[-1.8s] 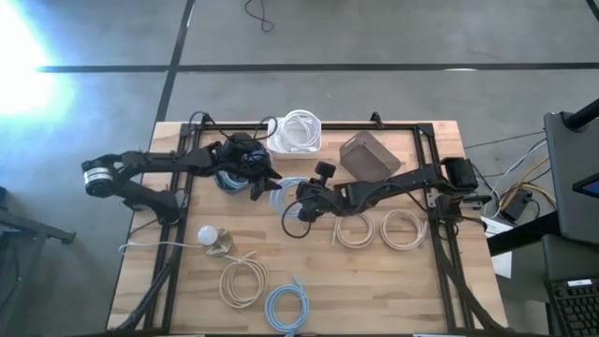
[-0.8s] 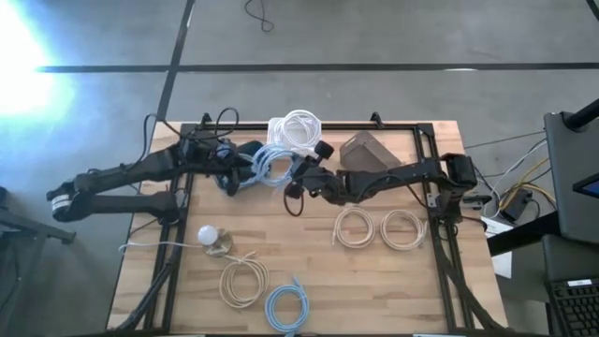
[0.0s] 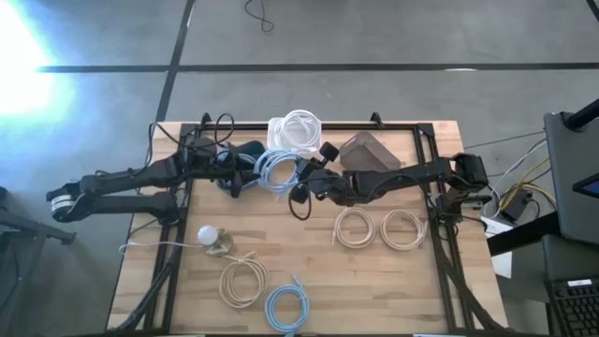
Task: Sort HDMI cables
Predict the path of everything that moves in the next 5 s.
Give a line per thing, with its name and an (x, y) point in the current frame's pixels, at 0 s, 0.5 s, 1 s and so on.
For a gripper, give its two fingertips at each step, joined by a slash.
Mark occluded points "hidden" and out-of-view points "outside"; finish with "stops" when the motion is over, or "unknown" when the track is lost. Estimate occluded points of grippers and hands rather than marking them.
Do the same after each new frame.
light blue coiled cable: (277, 171) (273, 175) (267, 172) (251, 154) (250, 162) (248, 165) (244, 159) stops
robot's left gripper: (257, 167)/(259, 174) (259, 169)/(259, 170) (254, 164)/(254, 165) (234, 146)/(235, 147) (237, 153)/(237, 154) (231, 160)/(233, 161) (213, 149)/(220, 155) (230, 146)/(235, 153) (251, 164)/(252, 171) (259, 178)/(258, 186) (258, 213)/(253, 222)
robot's right gripper: (297, 159)/(297, 159) (289, 168)/(290, 166) (287, 179)/(291, 171) (294, 178)/(299, 169) (296, 179)/(301, 169) (296, 179)/(301, 169) (298, 180)/(304, 171) (292, 200)/(295, 190) (291, 237)/(292, 228) (284, 258)/(285, 248) (285, 286)/(285, 276)

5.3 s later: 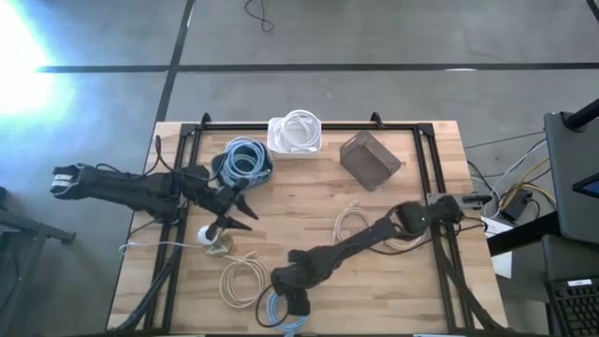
blue coiled cable: (287, 307) (285, 307) (290, 257) (298, 227) (306, 198) (294, 200) (285, 201) (290, 200) (291, 199) (285, 195) (267, 180)
robot's left gripper: (257, 219)/(252, 228) (256, 220)/(251, 229) (254, 222)/(250, 230) (254, 219)/(251, 228) (258, 209)/(255, 222) (263, 197)/(262, 209) (266, 195)/(267, 207) (268, 192)/(270, 203) (272, 190)/(275, 200) (274, 191)/(274, 192) (264, 182)/(264, 183)
robot's right gripper: (291, 294)/(291, 284) (290, 286)/(290, 284) (300, 240)/(300, 239) (312, 203)/(312, 201) (319, 182)/(320, 180) (297, 188)/(298, 186) (292, 185)/(292, 183) (293, 183)/(294, 182) (292, 184)/(293, 182) (291, 185)/(293, 181) (290, 199)/(292, 188)

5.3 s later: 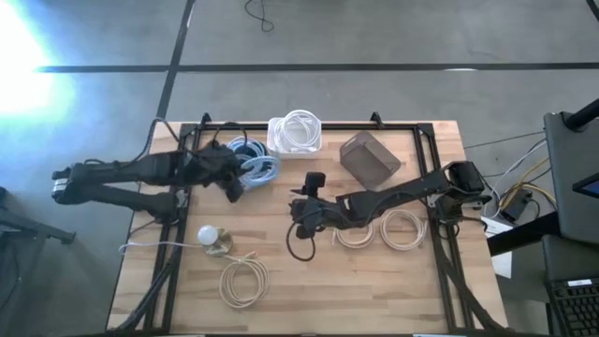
blue coiled cable: (256, 170) (247, 166) stops
beige coiled cable: (355, 228) (355, 228) (355, 228) (355, 228) (355, 228) (355, 228) (353, 224) (347, 214) (326, 176) (369, 149) (379, 147)
robot's left gripper: (245, 166)/(246, 168) (237, 162)/(238, 163) (232, 162)/(234, 164) (220, 152)/(226, 159) (231, 146)/(236, 154) (252, 162)/(253, 170) (251, 168)/(252, 175) stops
robot's right gripper: (290, 202)/(293, 190) (290, 202)/(293, 190) (290, 202)/(293, 190) (290, 202)/(293, 190) (299, 203)/(304, 192) (328, 232)/(336, 226) (330, 225)/(340, 222) (330, 219)/(335, 216) (317, 193)/(318, 192) (357, 160)/(358, 159) (363, 156)/(365, 155)

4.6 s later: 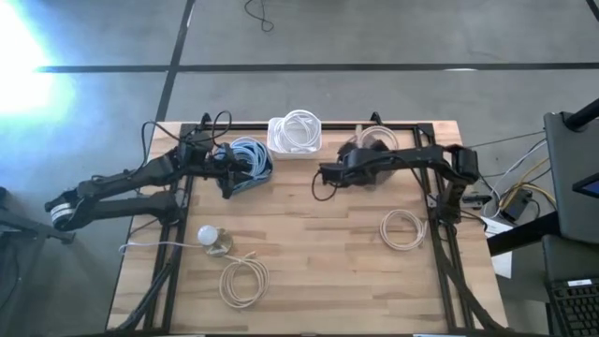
beige coiled cable: (377, 144) (380, 148) (373, 160) stops
beige coiled cable: (402, 229) (402, 229) (402, 229) (402, 229) (403, 229) (403, 229) (400, 224) (390, 211) (385, 188) (379, 165) (377, 156)
robot's right gripper: (362, 158)/(364, 157) (364, 157)/(366, 155) (356, 160)/(363, 154) (336, 181)/(343, 174) (372, 228)/(381, 222) (382, 236)/(390, 233) (381, 234)/(387, 232) (353, 222)/(354, 222) (335, 178)/(336, 177) (354, 164)/(356, 163) (359, 168)/(364, 165)

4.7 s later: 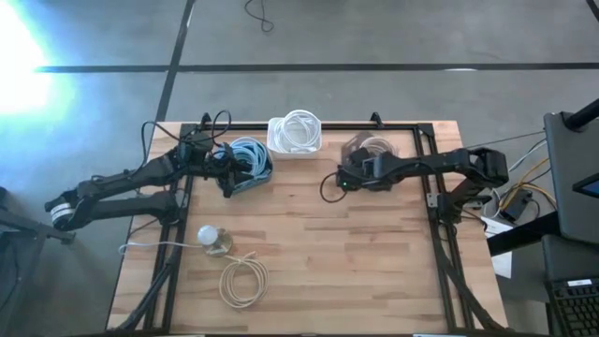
beige coiled cable: (243, 282) (243, 282) (243, 282) (243, 282) (243, 282) (243, 282) (245, 280) (253, 267) (265, 230) (280, 211) (283, 215)
robot's left gripper: (251, 169)/(252, 176) (251, 169)/(252, 176) (254, 183)/(254, 191) (255, 223)/(250, 232) (257, 248)/(251, 257) (259, 259)/(254, 267) (254, 260)/(249, 268) (264, 254)/(264, 254) (282, 214)/(282, 215) (281, 201)/(282, 202) (279, 209)/(279, 210)
robot's right gripper: (359, 167)/(362, 165) (354, 166)/(361, 162) (314, 174)/(322, 167) (310, 182)/(317, 175) (310, 182)/(317, 174) (313, 184)/(319, 176) (313, 183)/(319, 174) (312, 181)/(317, 172) (309, 180)/(315, 171) (296, 198)/(299, 188) (294, 203)/(296, 194)

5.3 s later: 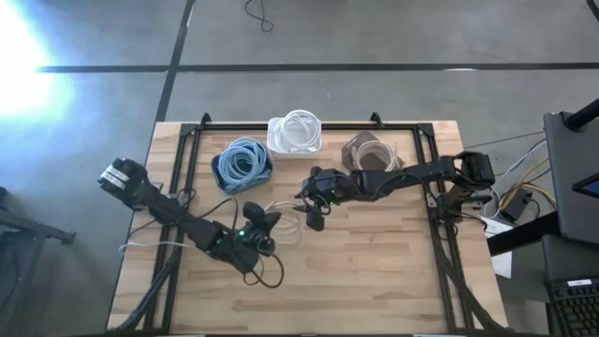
beige coiled cable: (282, 222) (282, 219) (283, 216) (294, 203) (307, 187) (325, 174) (349, 164) (370, 156) stops
robot's left gripper: (280, 213)/(280, 214) (277, 210)/(277, 211) (279, 204)/(279, 204) (280, 203)/(280, 204) (279, 196)/(281, 201) (275, 187)/(281, 197) (257, 174)/(263, 185) (243, 169)/(249, 181) (243, 169)/(249, 180) (230, 160)/(238, 171) (207, 155)/(216, 164)
robot's right gripper: (294, 209)/(295, 199) (292, 219)/(292, 209) (292, 217)/(291, 209) (291, 211)/(291, 209) (292, 201)/(292, 199) (322, 173)/(323, 171) (360, 149)/(361, 148) (370, 164)/(371, 163) (381, 162)/(386, 157) (382, 144)/(390, 139) (357, 176)/(359, 168)

